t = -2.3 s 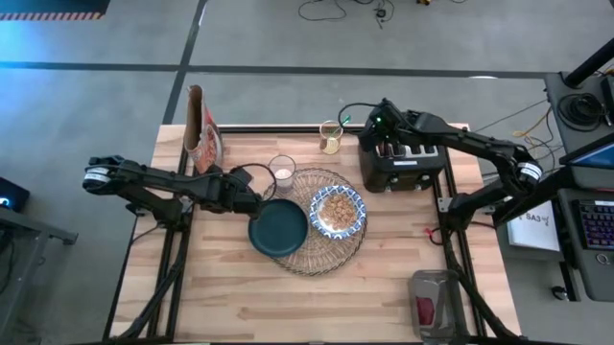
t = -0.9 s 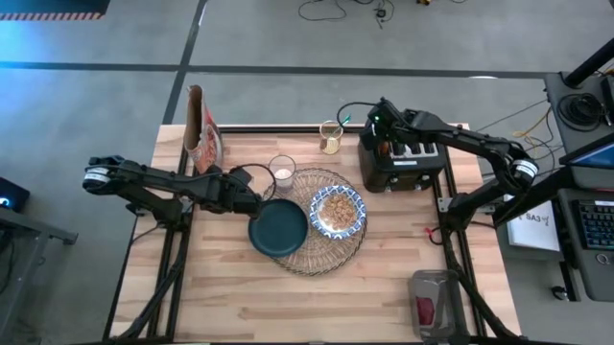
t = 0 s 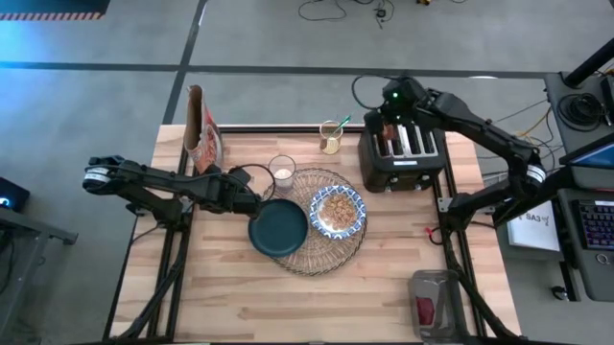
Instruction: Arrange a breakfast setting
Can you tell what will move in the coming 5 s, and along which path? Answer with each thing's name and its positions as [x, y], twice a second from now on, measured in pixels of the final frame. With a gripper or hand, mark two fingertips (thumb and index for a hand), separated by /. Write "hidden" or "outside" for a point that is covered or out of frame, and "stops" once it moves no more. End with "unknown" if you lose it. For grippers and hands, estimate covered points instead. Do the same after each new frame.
bagel half: [388, 131] [350, 154] [316, 193] [291, 213] [283, 219] stops
robot's right gripper: [380, 110]/[380, 110] [345, 142]/[345, 142] [308, 191]/[308, 191] [285, 215]/[285, 215] [277, 223]/[277, 223] [277, 228]/[276, 226] [297, 222]/[299, 214] [352, 237]/[356, 230] [395, 277]/[403, 273] [416, 292]/[425, 290] [426, 307]/[435, 305]

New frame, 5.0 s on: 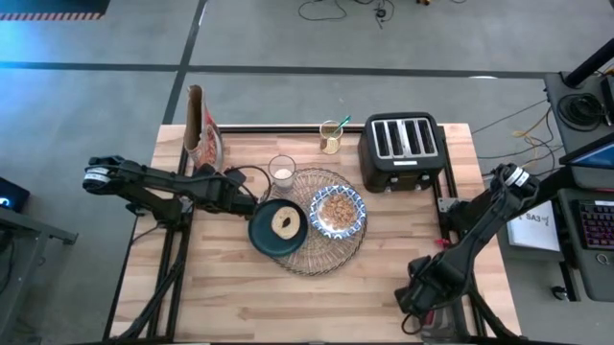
dark red apple: [424, 310] [424, 310] [424, 312] [423, 316] [422, 321] [424, 320] [429, 321] [409, 293] [373, 247] [336, 200] [325, 183]
robot's right gripper: [426, 307]/[435, 305] [427, 312]/[433, 310] [423, 314]/[437, 309] [420, 311]/[434, 304] [415, 317]/[428, 309] [418, 312]/[428, 305] [422, 316]/[429, 309] [423, 298]/[428, 293] [375, 225]/[380, 216] [336, 201]/[343, 192] [317, 184]/[323, 176]

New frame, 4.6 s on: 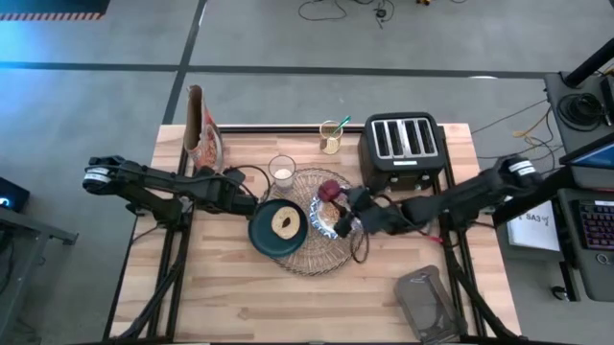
dark red apple: [329, 191] [323, 181] [318, 172] [314, 171] [310, 175] stops
robot's right gripper: [330, 198]/[337, 189] [315, 182]/[321, 174] [317, 175]/[323, 168] [314, 177]/[321, 170] [311, 180]/[318, 171] [317, 172]/[324, 162] [334, 145]/[337, 133] [345, 137]/[343, 127] [347, 128]/[344, 119] [346, 123]/[344, 117] [346, 120]/[345, 116]

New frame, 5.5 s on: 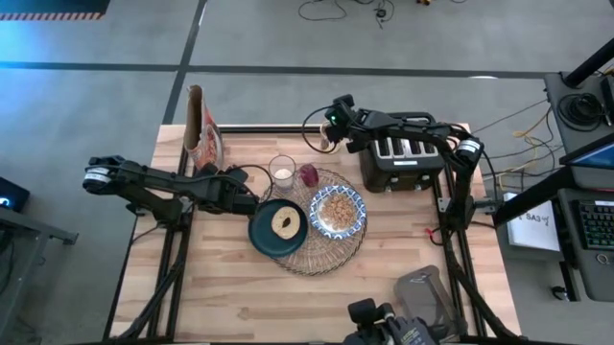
gloved human hand: [386, 332]/[399, 317] [384, 334]/[398, 319] [384, 333]/[398, 316] [380, 320]/[395, 306] [376, 318]/[390, 307] [373, 328]/[387, 320] [373, 336]/[386, 330] [377, 338]/[395, 334] [383, 335]/[402, 330] [386, 333]/[403, 325] [382, 336]/[399, 329]
robot's right gripper: [346, 119]/[346, 119] [344, 118]/[344, 117] [345, 124]/[343, 117] [346, 124]/[344, 117] [345, 120]/[342, 114] [341, 119]/[341, 119] [335, 125]/[335, 125] [331, 131]/[331, 130] [332, 130]/[332, 129] [333, 131]/[333, 131] [330, 135]/[330, 135]

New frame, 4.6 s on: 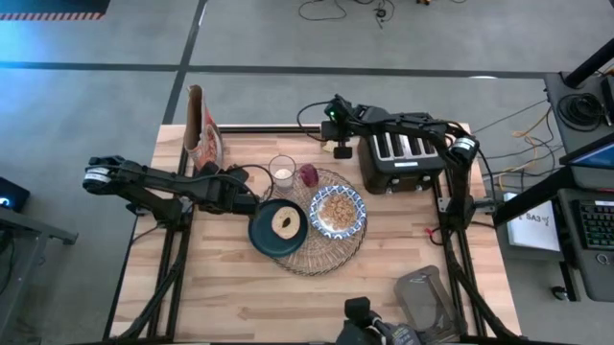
gloved human hand: [386, 333]/[403, 324] [381, 336]/[398, 331] [394, 336]/[410, 329] [398, 326]/[412, 315] [396, 318]/[410, 305] [392, 314]/[405, 300] [385, 310]/[399, 296] [383, 312]/[397, 298] [382, 315]/[396, 302] [380, 317]/[394, 304] [376, 315]/[390, 303]
robot's right gripper: [333, 132]/[333, 132] [327, 135]/[327, 135] [338, 119]/[338, 118] [346, 126]/[348, 119] [352, 122]/[351, 115] [354, 122]/[350, 115] [352, 123]/[348, 117] [352, 125]/[349, 119] [351, 125]/[348, 119] [349, 131]/[346, 125] [345, 133]/[342, 127]

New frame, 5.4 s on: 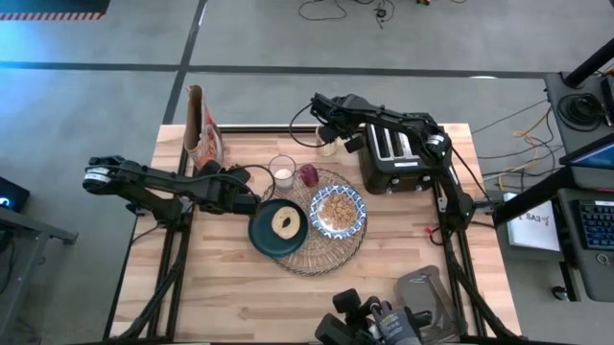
gloved human hand: [373, 314]/[387, 302] [375, 318]/[389, 307] [378, 322]/[391, 311] [377, 321]/[391, 310] [375, 323]/[389, 310] [375, 325]/[389, 313] [378, 328]/[392, 318] [383, 332]/[396, 322] outside outside outside
robot's left gripper: [234, 173]/[242, 180] [234, 173]/[242, 179] [234, 173]/[242, 179] [234, 173]/[242, 179] [235, 173]/[242, 179] [235, 173]/[242, 179] [235, 173]/[242, 179] [237, 173]/[245, 179] [249, 170]/[257, 176] [296, 176]/[303, 184] [316, 194]/[319, 203]
robot's right gripper: [345, 129]/[344, 126] [345, 128]/[345, 128] [347, 126]/[347, 126] [346, 130]/[345, 127] [344, 131]/[342, 127] [342, 133]/[341, 130] [342, 131]/[342, 131] [346, 125]/[346, 125] [348, 122]/[348, 122] [352, 123]/[352, 123] [358, 137]/[358, 137]

